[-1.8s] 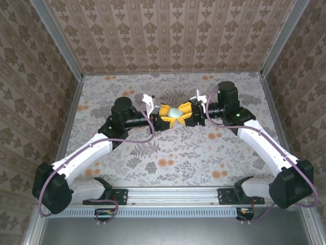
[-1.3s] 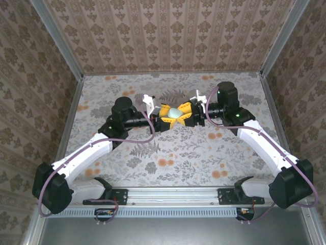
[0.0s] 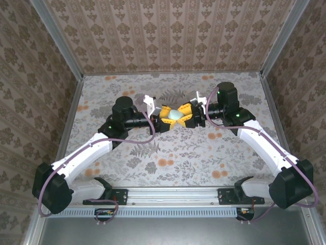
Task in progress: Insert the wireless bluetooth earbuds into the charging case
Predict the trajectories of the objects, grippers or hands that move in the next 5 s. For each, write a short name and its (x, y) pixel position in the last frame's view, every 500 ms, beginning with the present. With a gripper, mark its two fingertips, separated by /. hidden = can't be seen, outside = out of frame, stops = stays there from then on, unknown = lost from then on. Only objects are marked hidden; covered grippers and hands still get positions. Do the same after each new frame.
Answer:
mint green charging case: (175, 114) (175, 114) (175, 114) (175, 114) (176, 114) (175, 112) (174, 109) (174, 105) (173, 104) (173, 103) (173, 101)
robot's left gripper: (174, 114)/(176, 122) (174, 113)/(175, 122) (174, 113)/(175, 122) (174, 113)/(176, 121) (175, 113)/(176, 121) (175, 113)/(177, 119) (171, 106)/(173, 111) (172, 105)/(174, 110) stops
robot's right gripper: (178, 120)/(177, 113) (178, 120)/(178, 113) (178, 120)/(178, 113) (178, 120)/(178, 113) (178, 120)/(178, 112) (179, 121)/(179, 108) (182, 111)/(186, 103) (180, 109)/(184, 104) (179, 107)/(183, 102) (178, 96)/(183, 92) (177, 92)/(182, 94)

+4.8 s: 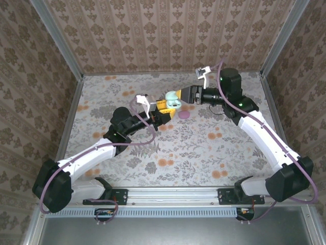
mint green charging case: (173, 102) (172, 100) (171, 99) (171, 99) (170, 98) (169, 98) (169, 98) (169, 99) (170, 99) (168, 97) (166, 96)
robot's left gripper: (171, 104)/(174, 109) (169, 102)/(173, 107) (169, 102)/(172, 106) (169, 101)/(172, 106) (168, 100)/(172, 106) (168, 100)/(173, 107) (168, 99)/(173, 107) (168, 100)/(173, 107) (168, 101)/(172, 106) (168, 101)/(171, 105) (164, 99)/(168, 104)
robot's right gripper: (177, 93)/(182, 93) (179, 95)/(183, 99) (175, 97)/(178, 102) (173, 99)/(175, 102) (173, 99)/(173, 101) (173, 99)/(173, 101) (173, 99)/(173, 101) (173, 99)/(173, 101) (173, 99)/(174, 102) (178, 93)/(179, 97) (182, 94)/(185, 98)

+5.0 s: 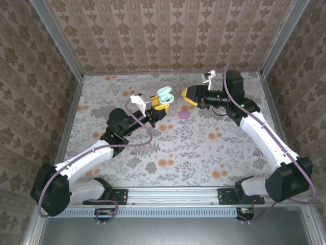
mint green charging case: (166, 96) (156, 95) (150, 97) (150, 98) (150, 99) (150, 99) (153, 99) (157, 97) stops
robot's left gripper: (164, 99)/(168, 104) (155, 98)/(160, 102) (149, 100)/(154, 105) (148, 101)/(153, 106) (149, 101)/(153, 106) (149, 102)/(153, 106) (151, 102)/(156, 106) (156, 101)/(160, 105) stops
robot's right gripper: (182, 94)/(185, 98) (181, 113)/(185, 116) (152, 131)/(157, 132) (139, 134)/(143, 133) (138, 136)/(142, 134) (140, 136)/(143, 134) (165, 134)/(167, 134) (177, 117)/(179, 119) (180, 115)/(181, 117) (180, 132)/(184, 133) (177, 139)/(183, 139)

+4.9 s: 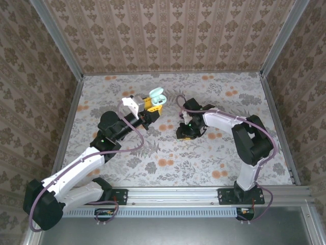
white earbud: hidden hidden hidden hidden (177, 141) (177, 141) (179, 141) (181, 140) (184, 139) (190, 137) (195, 136)
robot's right gripper: (179, 138)/(184, 139) (176, 140)/(181, 139) (180, 136)/(183, 137) (180, 137)/(185, 139) (175, 140)/(180, 141) (175, 141)/(179, 141) (177, 140)/(179, 140) (184, 138)/(187, 137) (186, 137)/(189, 137) (192, 136)/(195, 135) (197, 134)/(200, 134)

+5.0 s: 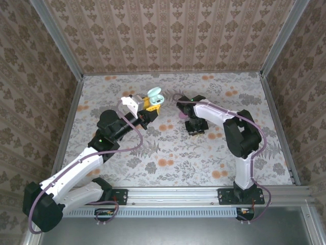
mint green charging case: (156, 97) (162, 100) (165, 102) (171, 105) (173, 105) (174, 105) (174, 106) (174, 106) (174, 106) hidden (173, 103)
white earbud: (195, 136) hidden (192, 114) (186, 111) hidden hidden hidden hidden hidden hidden (176, 106)
robot's left gripper: (154, 100)/(159, 105) (160, 103)/(164, 107) (164, 106)/(168, 110) (168, 108)/(172, 112) (172, 108)/(175, 112) stops
robot's right gripper: (197, 134)/(200, 134) (201, 121)/(203, 121) (194, 112)/(196, 112) (186, 108)/(189, 108) (179, 104)/(181, 104) (176, 105)/(178, 105) (173, 104)/(175, 104) (173, 104)/(175, 104) (171, 105)/(175, 105) (169, 105)/(175, 105) (177, 103)/(183, 103)

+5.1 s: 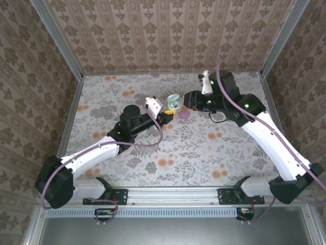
mint green charging case: (173, 103) (169, 100) (139, 95) (141, 100) (148, 104) (157, 106) (157, 106) (157, 105) (157, 103) (150, 98) (143, 93)
white earbud: (176, 106) (172, 103) hidden hidden hidden hidden hidden (160, 107) (161, 107) (154, 101) (148, 96)
robot's left gripper: (171, 105)/(175, 110) (166, 103)/(170, 107) (137, 96)/(142, 98) (131, 99)/(136, 101) (150, 106)/(153, 110) (156, 107)/(159, 111) (156, 106)/(159, 111) (156, 107)/(159, 112) (156, 107)/(159, 111) (153, 103)/(157, 107) (143, 97)/(147, 101)
robot's right gripper: (184, 100)/(189, 101) (192, 107)/(197, 109) (169, 133)/(173, 133) (161, 136)/(165, 136) (164, 109)/(169, 107) (163, 111)/(167, 108) (162, 108)/(166, 106) (161, 101)/(166, 99) (160, 96)/(165, 94) (164, 94)/(170, 92) (169, 114)/(173, 114)

